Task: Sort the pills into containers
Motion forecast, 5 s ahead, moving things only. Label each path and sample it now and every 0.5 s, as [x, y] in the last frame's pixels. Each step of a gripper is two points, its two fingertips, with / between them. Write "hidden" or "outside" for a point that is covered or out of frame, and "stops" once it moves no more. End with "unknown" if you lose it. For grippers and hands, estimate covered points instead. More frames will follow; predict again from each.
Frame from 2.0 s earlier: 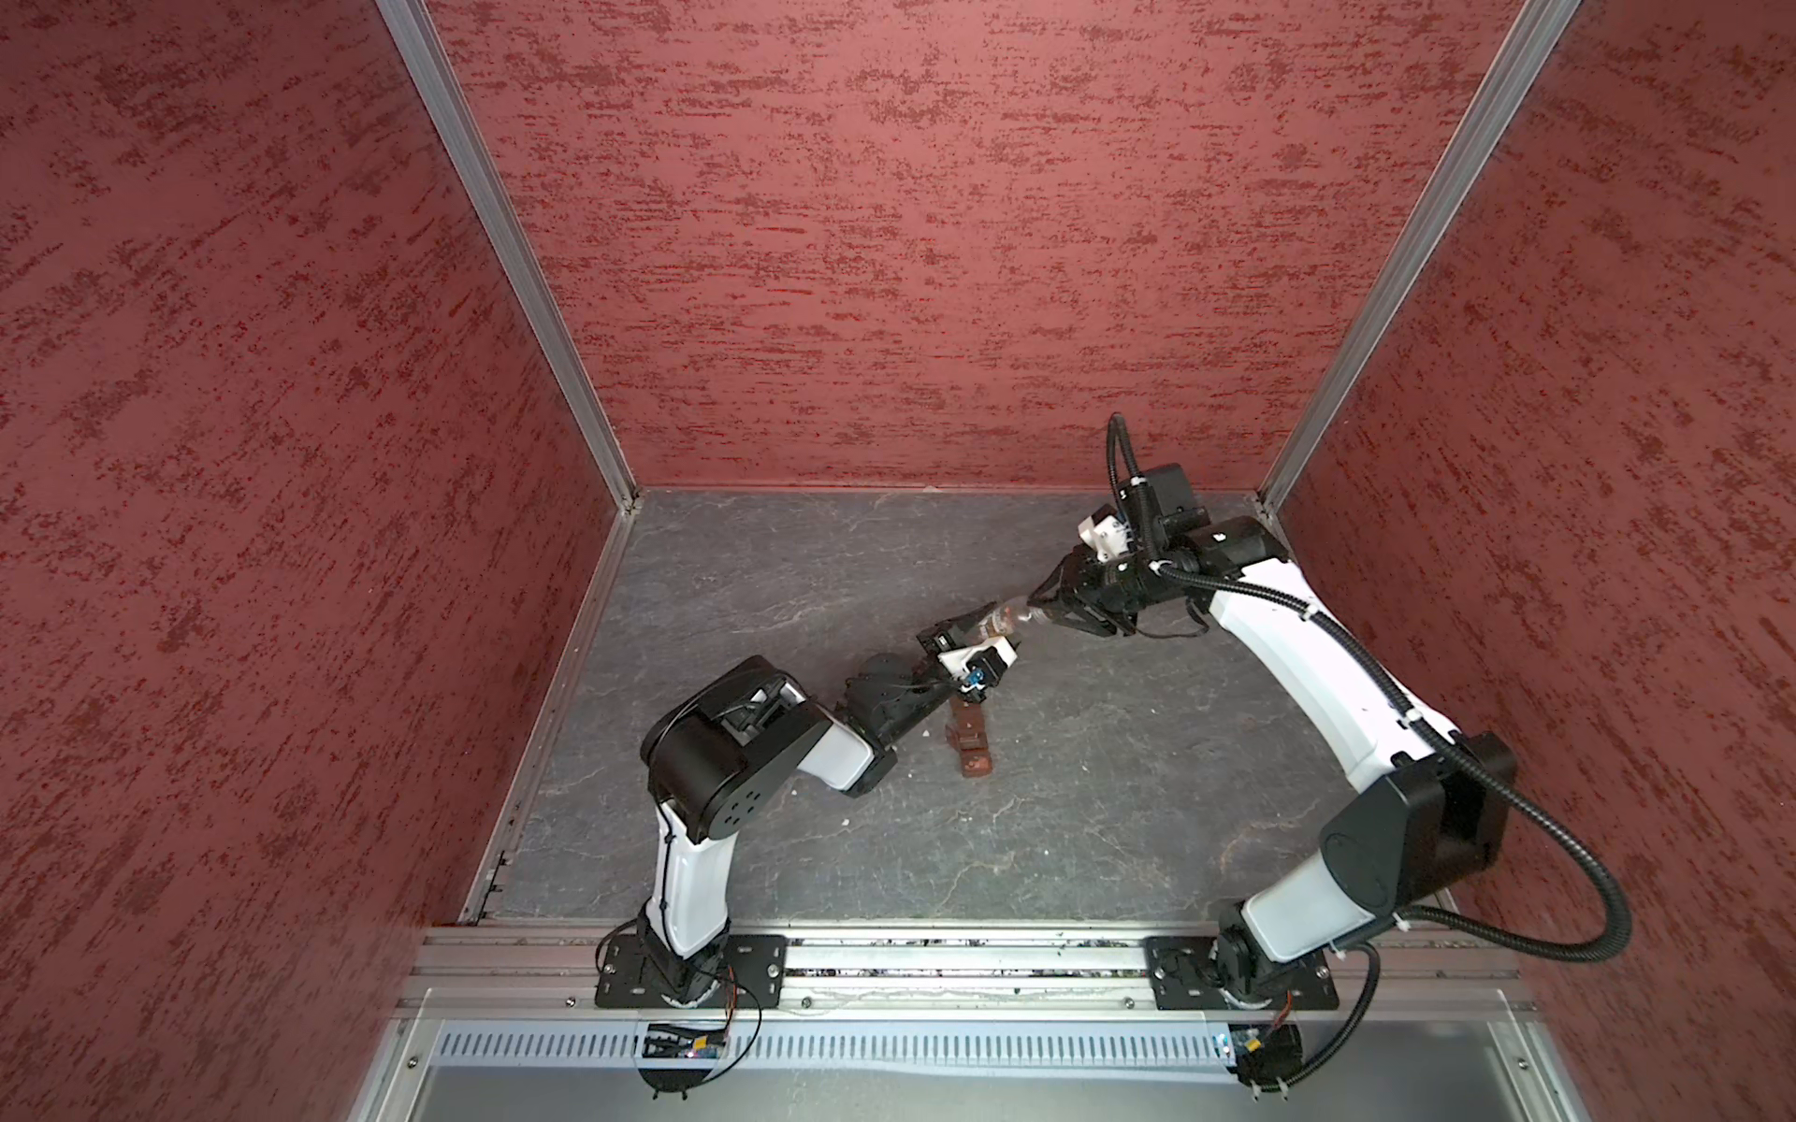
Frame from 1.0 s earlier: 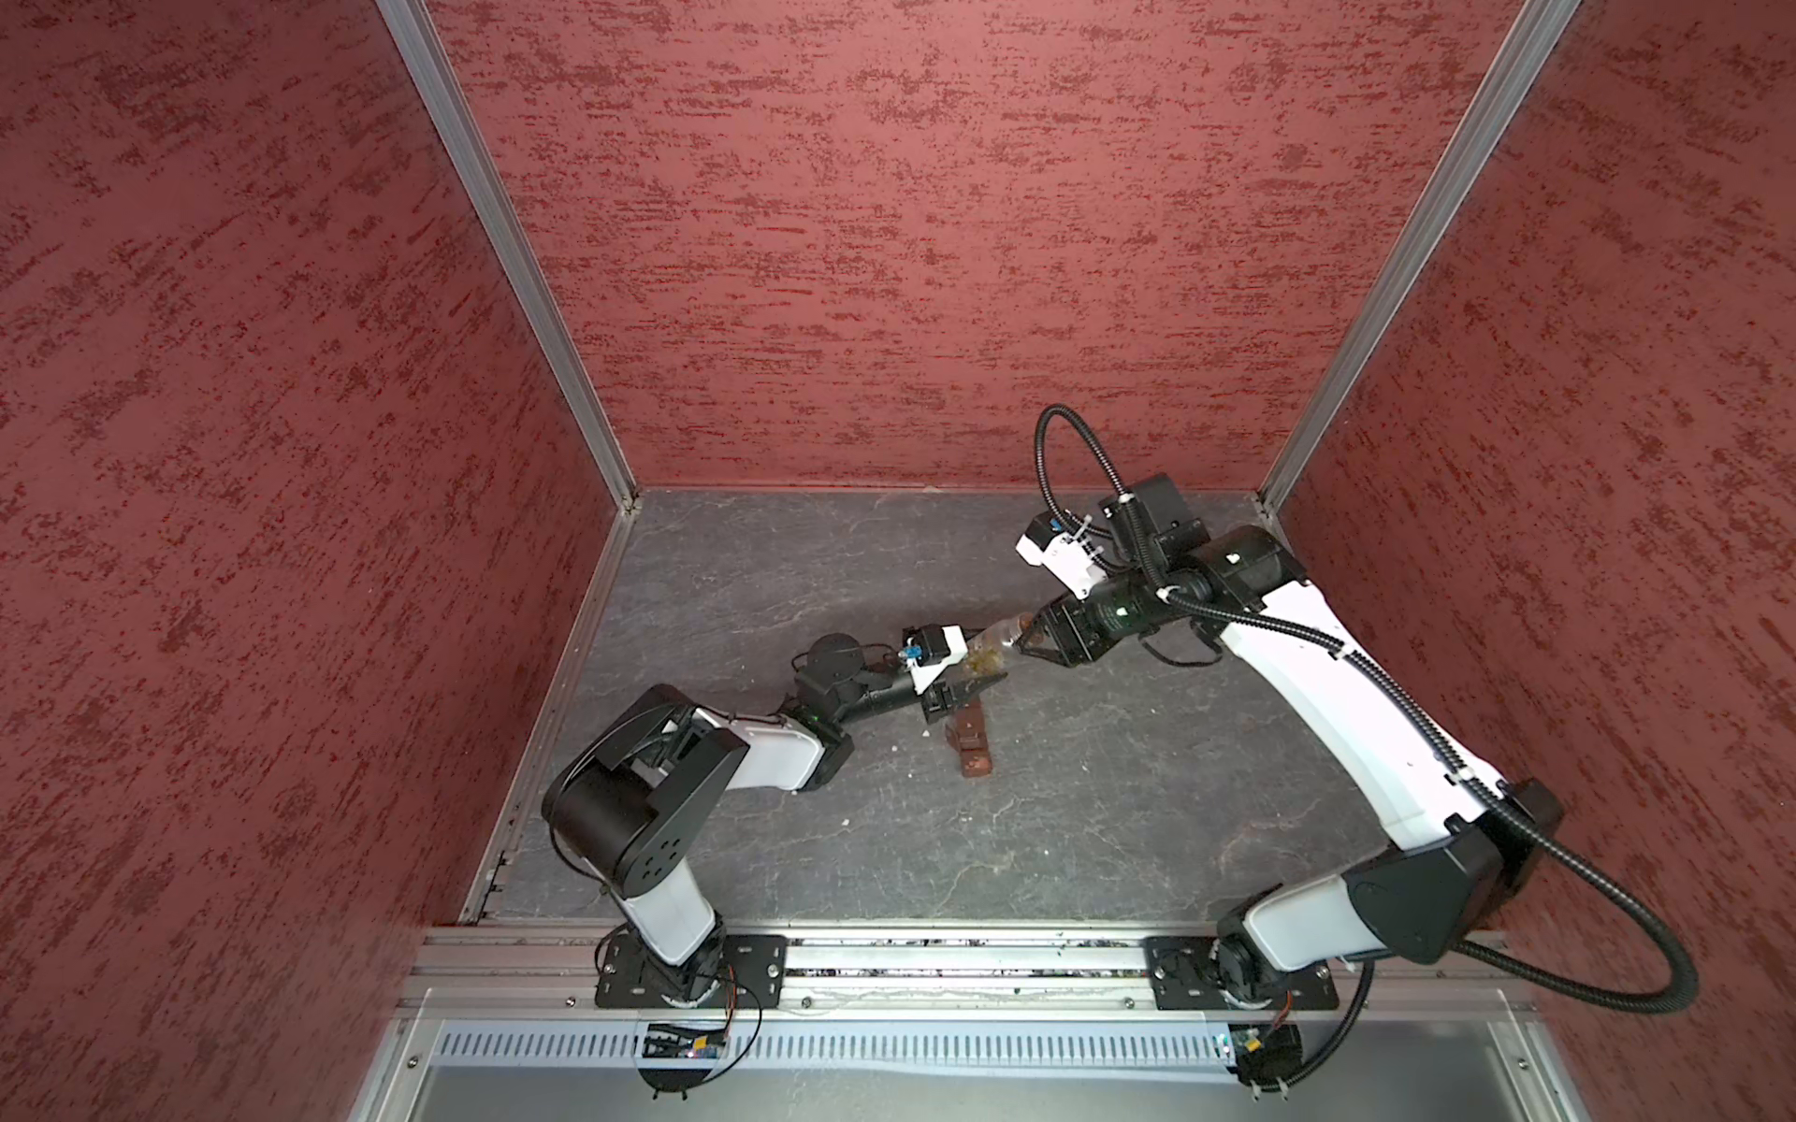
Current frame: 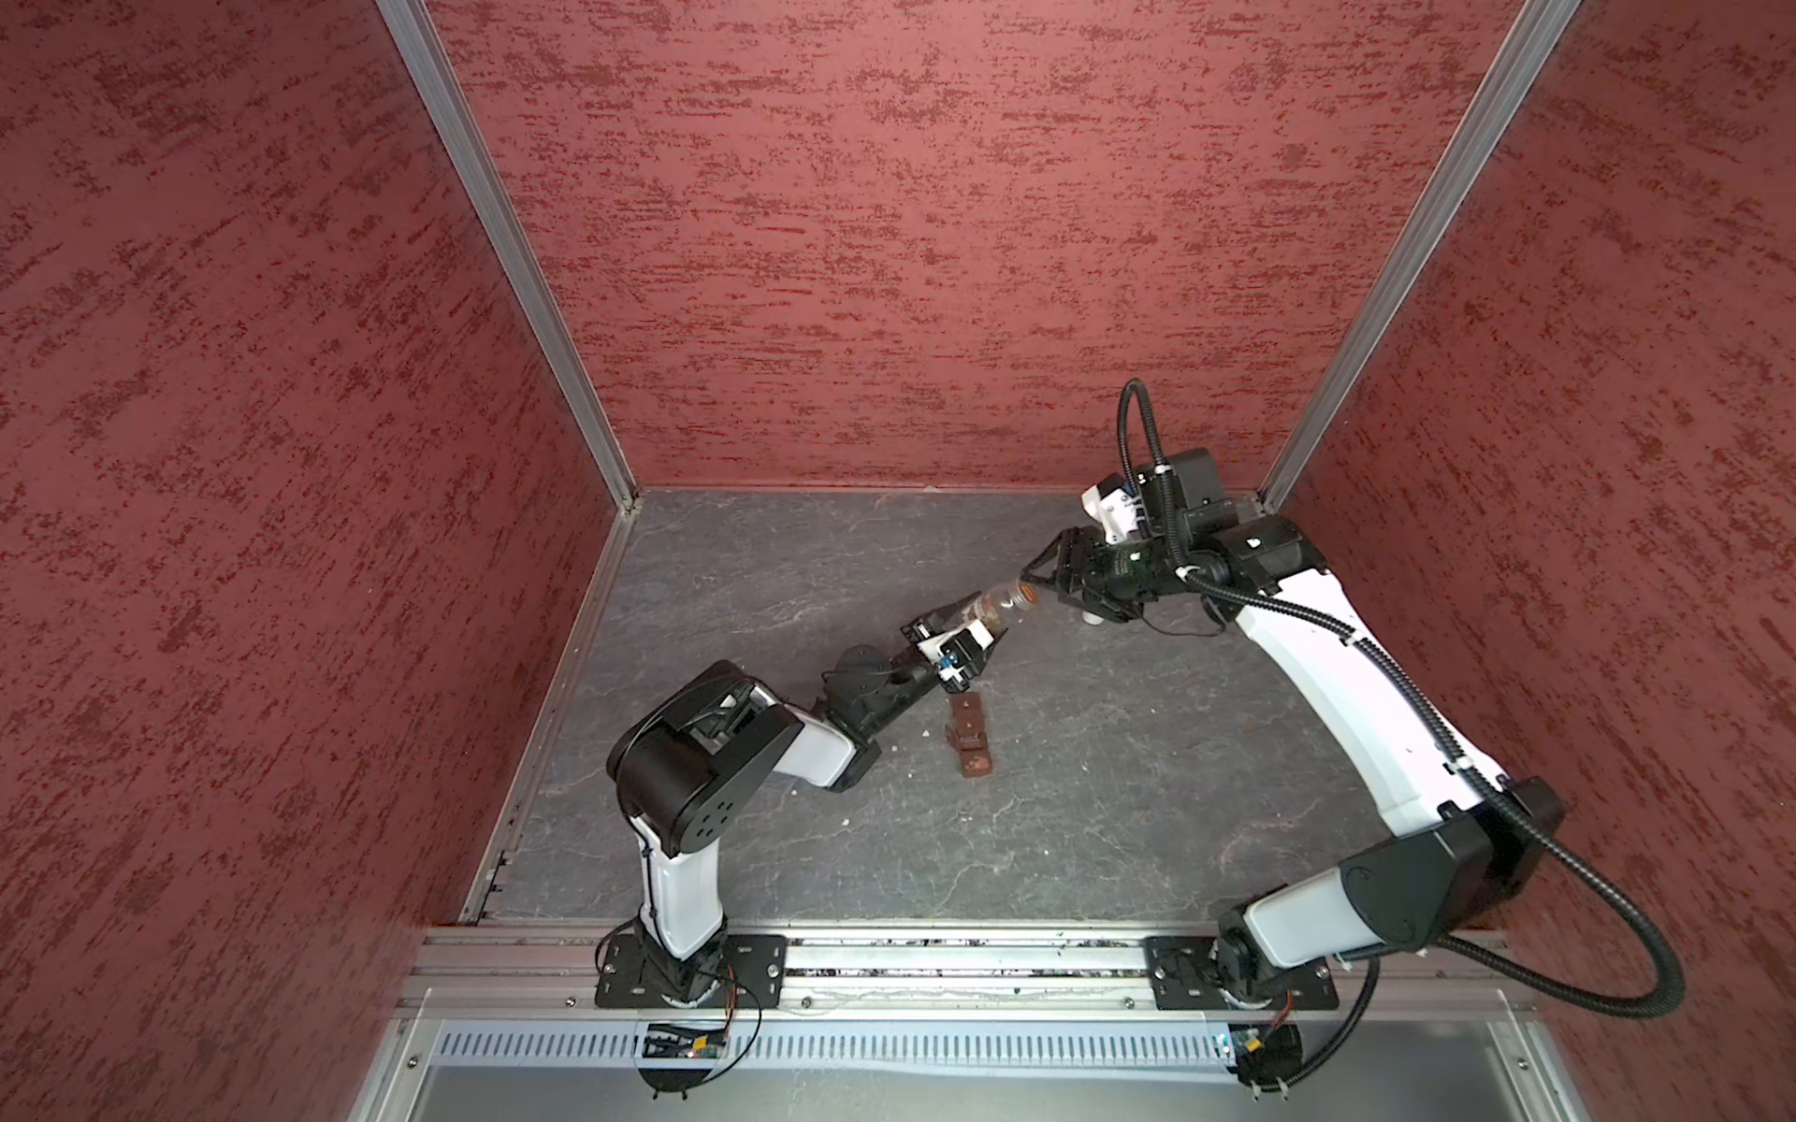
clear pill bottle: [996, 609] [999, 611] [999, 611] [1001, 625] [1004, 648] [1006, 650] [1010, 637] [1012, 608] stops
small orange bottle cap: [1027, 592] [1033, 597] [1033, 597] [1035, 612] [1038, 636] [1039, 638] [1042, 626] [1050, 595] [1057, 606] stops
robot's left gripper: [980, 595]/[1003, 626] [991, 598]/[1013, 628] [991, 598]/[1013, 628] [991, 613]/[1011, 647] [1000, 635]/[1017, 673] [1001, 636]/[1018, 674] [993, 619]/[1013, 653] [997, 595]/[1019, 625] stops
robot's right gripper: [1024, 575]/[1058, 595] [1023, 585]/[1051, 606] [1025, 594]/[1045, 608] [1016, 621]/[1037, 617] [1026, 652]/[1042, 633] [1019, 663]/[1048, 627] [1057, 550]/[1106, 549] [1045, 587]/[1085, 614] [1038, 590]/[1074, 618] [1037, 597]/[1063, 618] [1036, 602]/[1057, 619]

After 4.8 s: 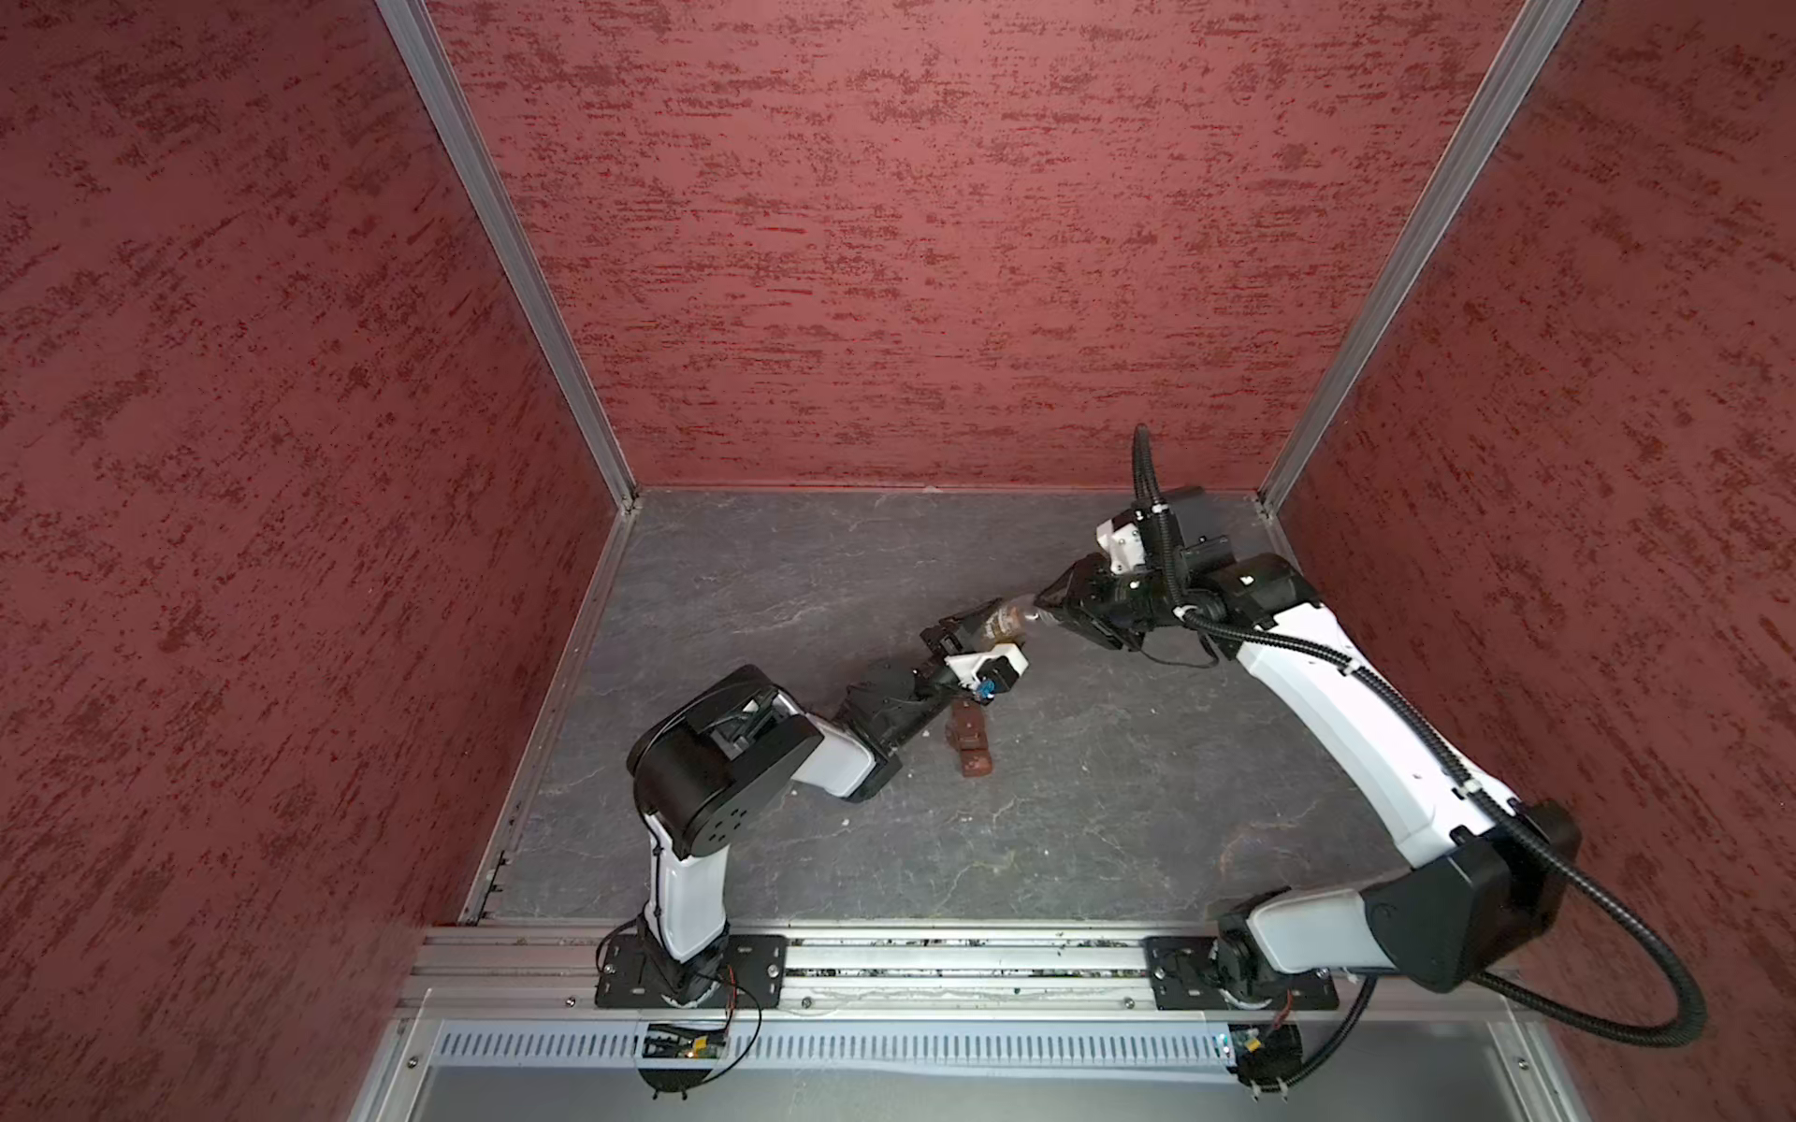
clear pill bottle: [1013, 617] [1005, 629] [995, 643] [983, 658] [971, 673] [960, 702] [951, 717] [949, 726] [959, 672] [954, 694] [949, 709]
small orange bottle cap: [1050, 606] [1042, 618] [1049, 626] [1068, 632] [1086, 656] [1091, 705] stops
robot's left gripper: [1002, 602]/[1023, 632] [997, 608]/[1018, 638] [999, 637]/[1019, 672] [986, 657]/[1005, 692] [954, 659]/[978, 693] [942, 694]/[968, 728] [928, 706]/[956, 740] [921, 718]/[947, 754] [931, 661]/[952, 698] [932, 684]/[944, 722] [934, 709]/[944, 744]
robot's right gripper: [1036, 602]/[1058, 619] [1028, 612]/[1050, 619] [1039, 653]/[1052, 636] [1049, 653]/[1063, 634] [1082, 654]/[1108, 653] [1083, 705]/[1110, 708] [1081, 711]/[1107, 713] [1075, 706]/[1114, 709] [1082, 657]/[1120, 665] [1084, 677]/[1121, 685] [1080, 687]/[1117, 694]

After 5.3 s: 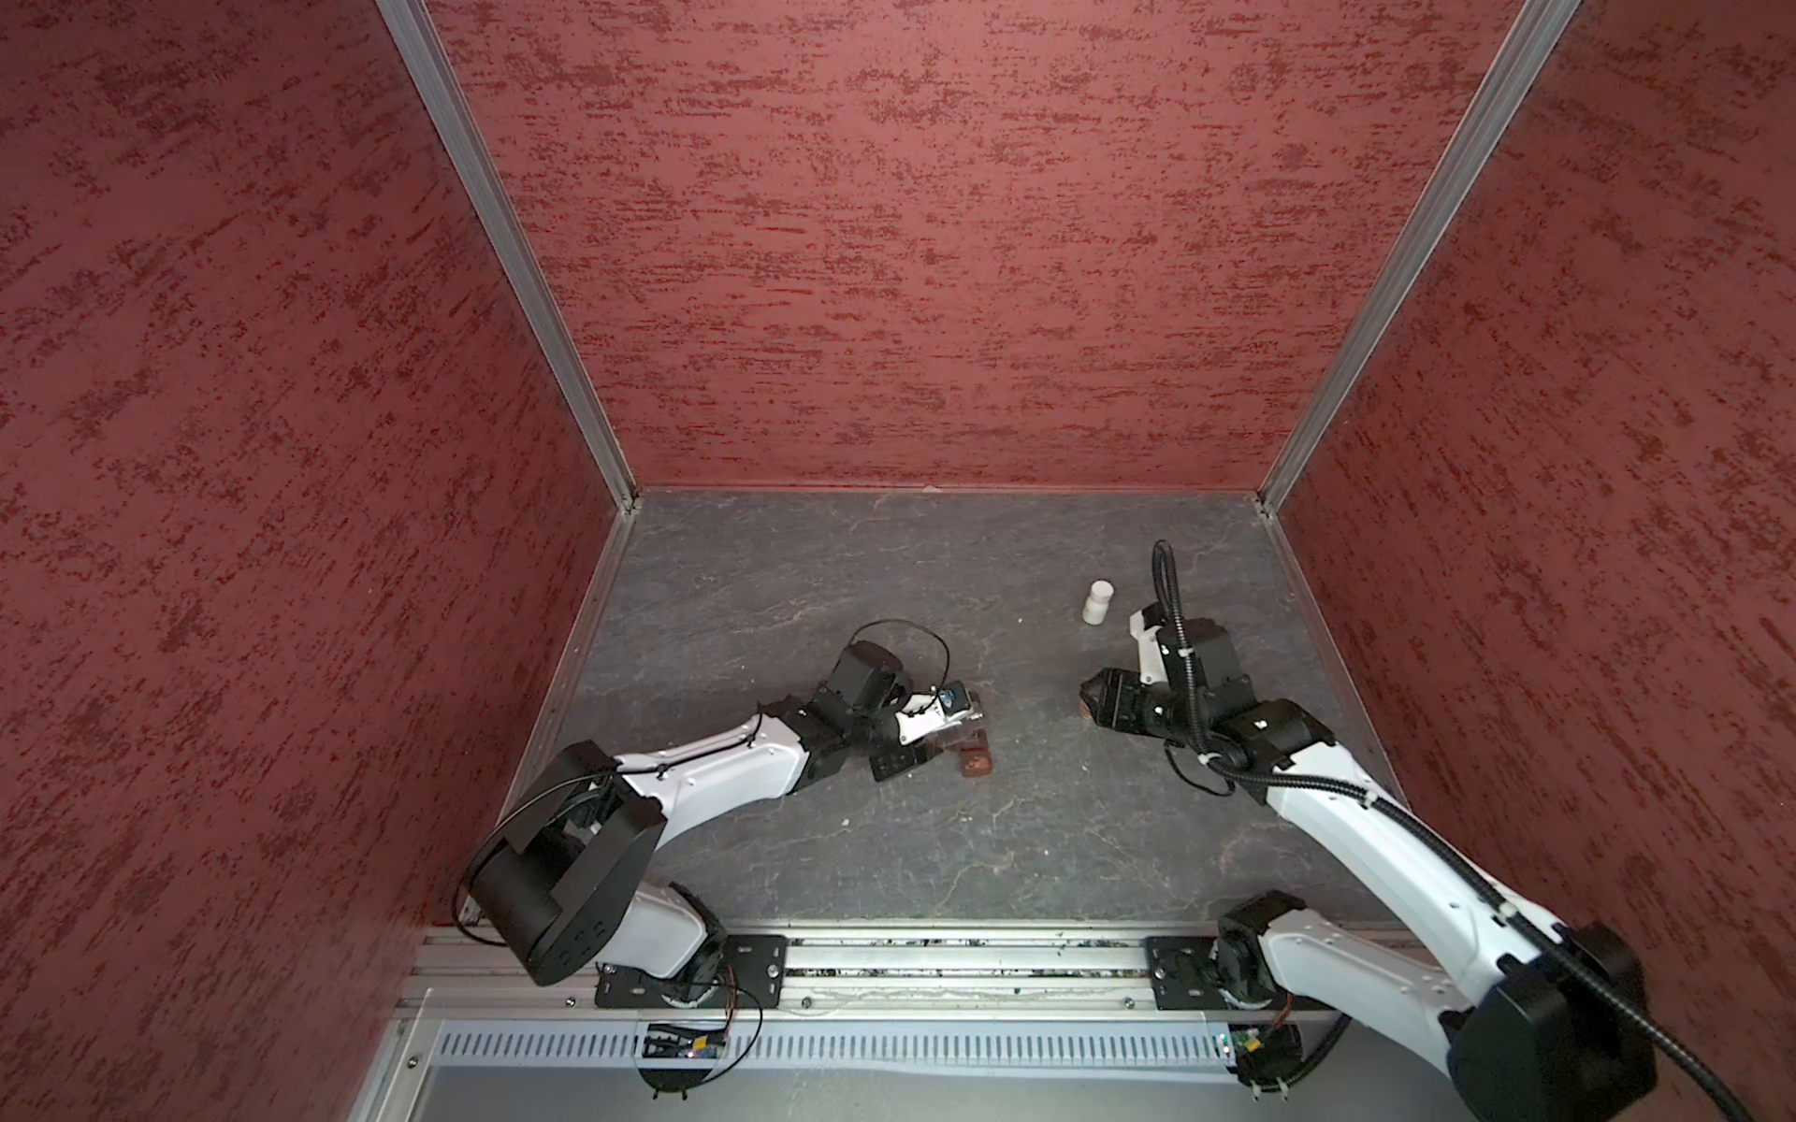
robot's right gripper: [1079, 691]/[1117, 697] [1079, 691]/[1116, 697] [1079, 695]/[1116, 700] [1079, 698]/[1116, 703] [1078, 700]/[1116, 705] [1078, 705]/[1116, 709] [1072, 714]/[1107, 717] [1041, 741]/[1064, 741] [1034, 745]/[1053, 744] [1028, 757]/[1048, 756] [1027, 759]/[1047, 758]

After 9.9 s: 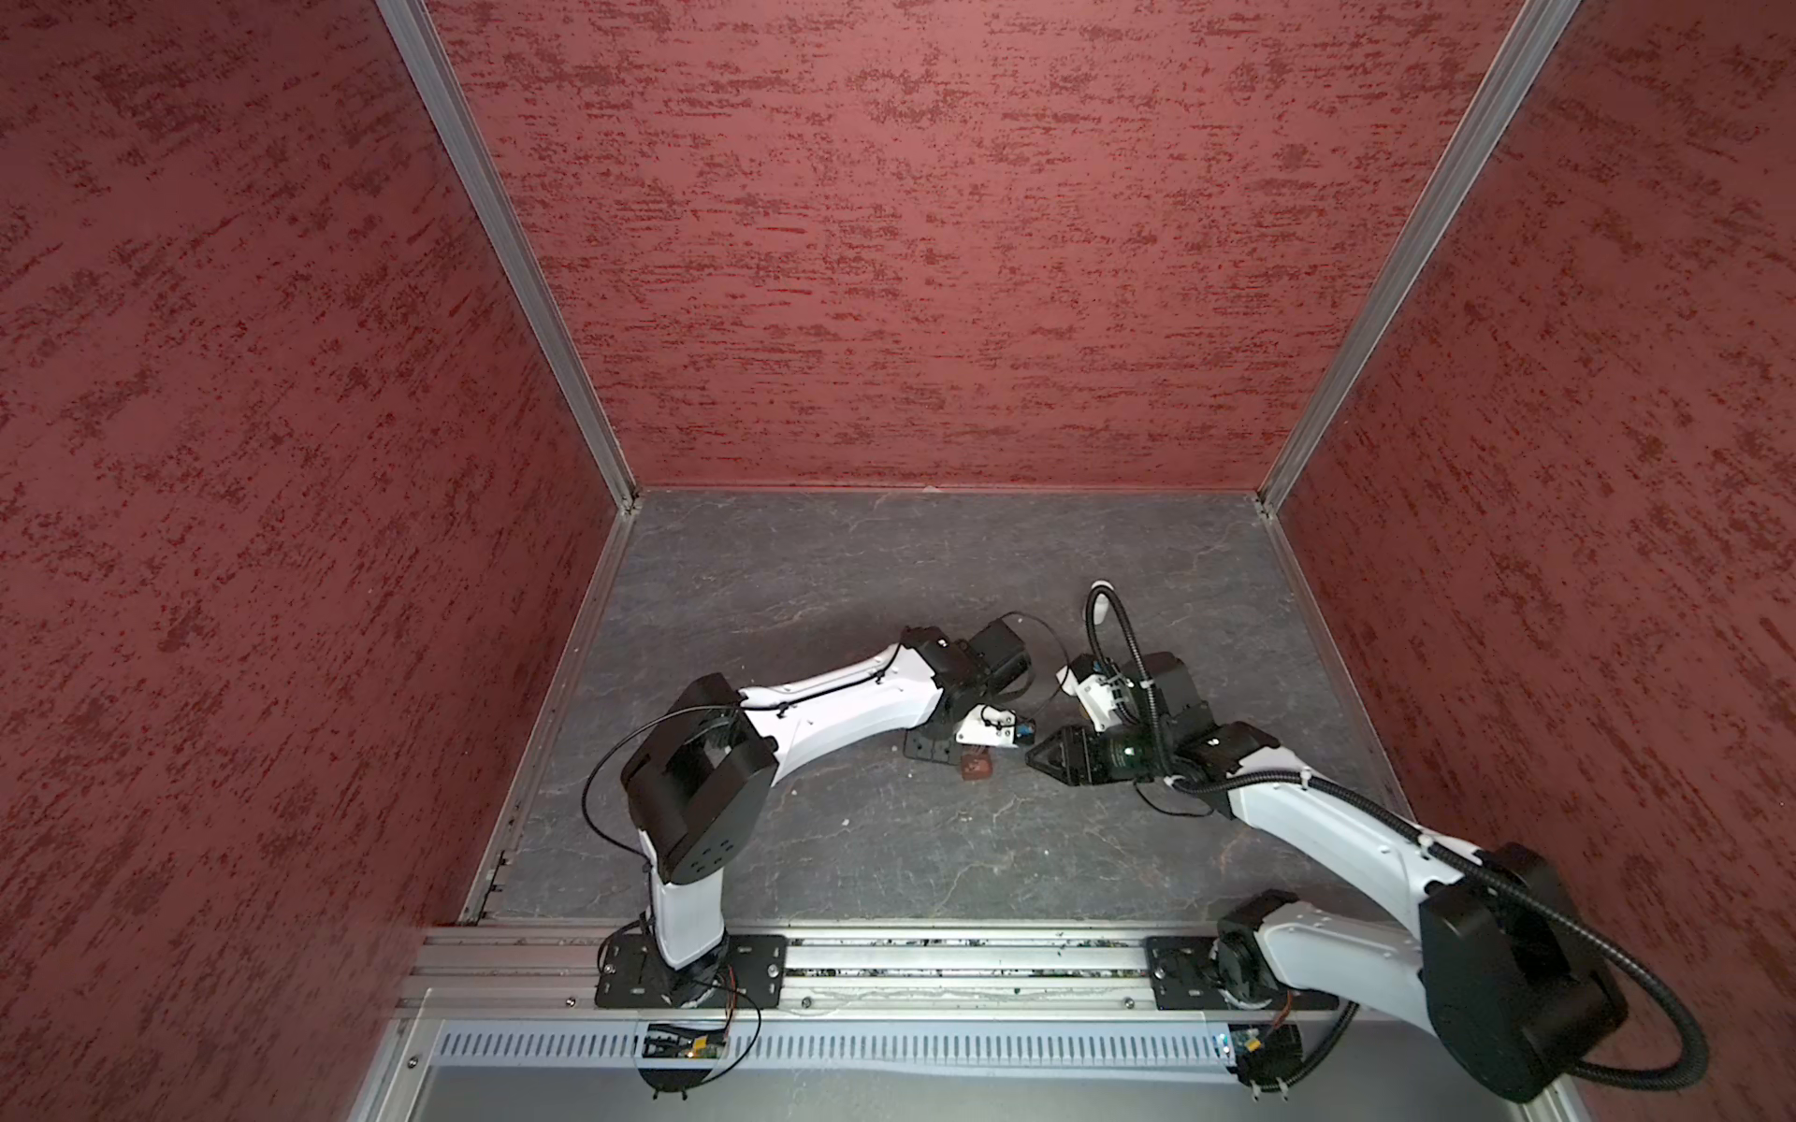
clear pill bottle: [951, 729] [951, 729] [950, 732] [948, 734] [946, 737] [946, 738] [943, 738] [943, 738] [943, 737] [946, 731] [953, 693]

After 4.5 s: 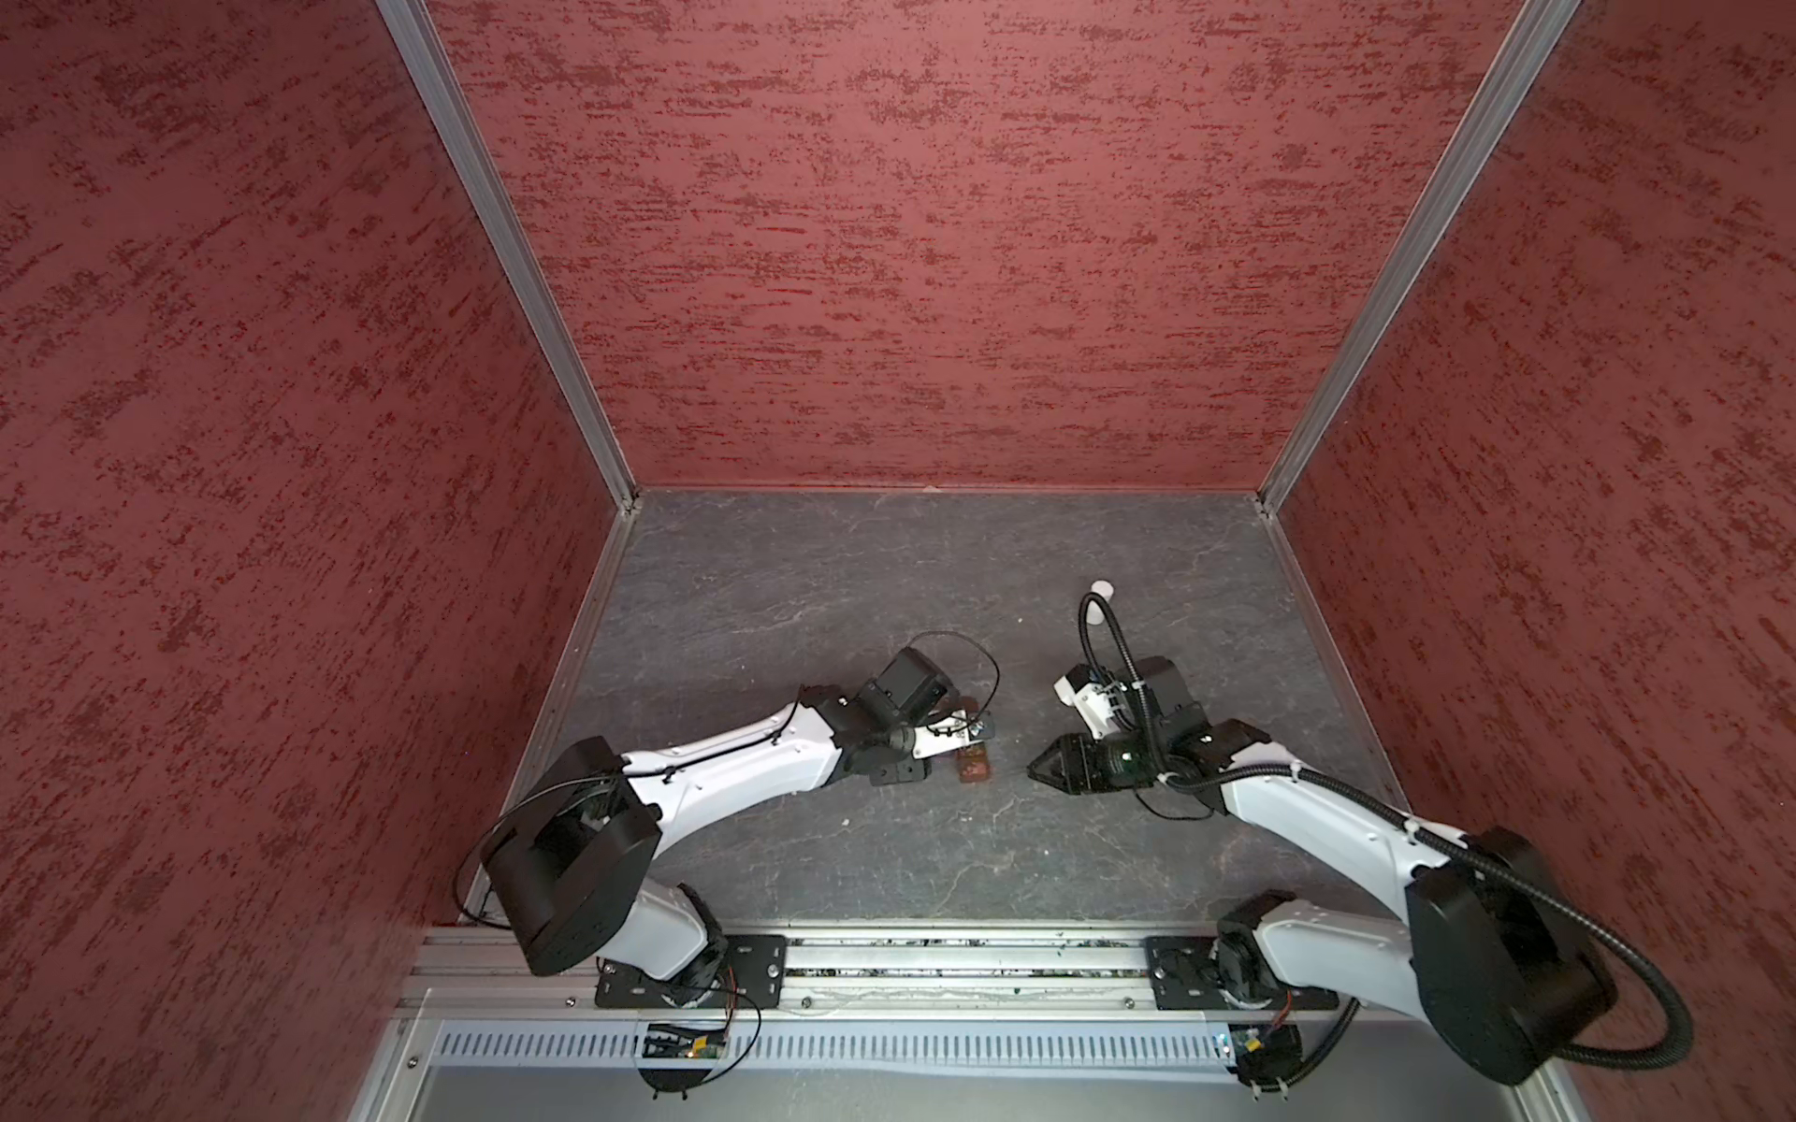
clear pill bottle: [946, 729] [954, 690] [961, 650] [957, 621] [957, 615] [958, 618] [959, 623] [960, 626] [961, 626] [964, 625] [982, 623]
small orange bottle cap: hidden hidden hidden [1092, 707] [1092, 707] [1092, 707] [1092, 707] [1092, 707] [1092, 707] [1092, 704] [1093, 658]
robot's left gripper: [913, 719]/[917, 756] [918, 697]/[929, 734] [940, 646]/[964, 678] [938, 613]/[967, 642] [946, 610]/[973, 642] [951, 614]/[977, 646] [951, 621]/[977, 653] stops
robot's right gripper: [1026, 774]/[1048, 773] [1023, 744]/[1044, 743] [1037, 702]/[1061, 704] [1071, 674]/[1103, 685] [1078, 685]/[1114, 700] [1081, 697]/[1116, 712] [1074, 693]/[1110, 707] [1074, 697]/[1107, 709] [1076, 704]/[1106, 714] [1079, 706]/[1105, 715] [1089, 606]/[1117, 616]

